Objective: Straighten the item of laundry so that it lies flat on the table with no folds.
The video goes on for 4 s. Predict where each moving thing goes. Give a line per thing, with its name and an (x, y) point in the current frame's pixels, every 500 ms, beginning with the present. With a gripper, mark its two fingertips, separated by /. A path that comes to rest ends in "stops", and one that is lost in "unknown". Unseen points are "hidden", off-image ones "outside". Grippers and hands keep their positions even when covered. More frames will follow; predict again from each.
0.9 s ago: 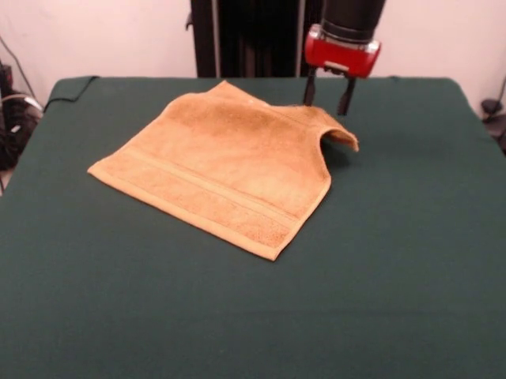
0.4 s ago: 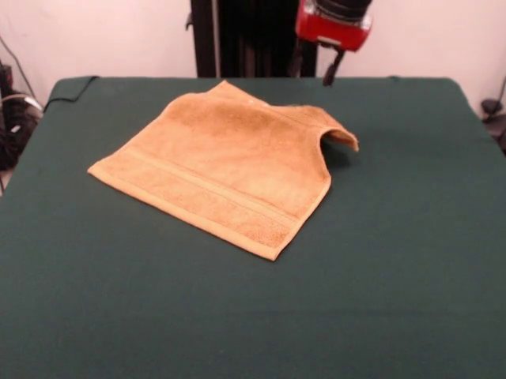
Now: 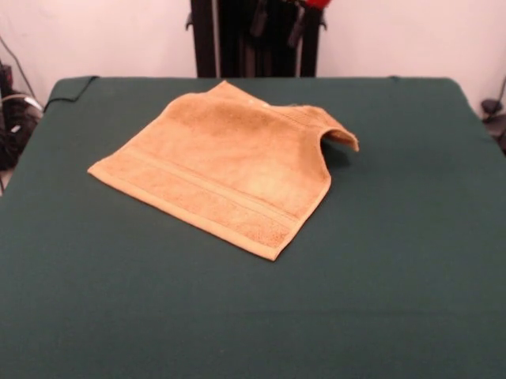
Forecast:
gripper: (293, 48)/(266, 39) (235, 44)/(206, 34) (233, 72)/(201, 66) (298, 110)/(267, 110) (337, 136)/(307, 140) (341, 164)/(311, 169) (329, 217)/(301, 228) (290, 245)/(264, 261) (257, 246)/(231, 262)

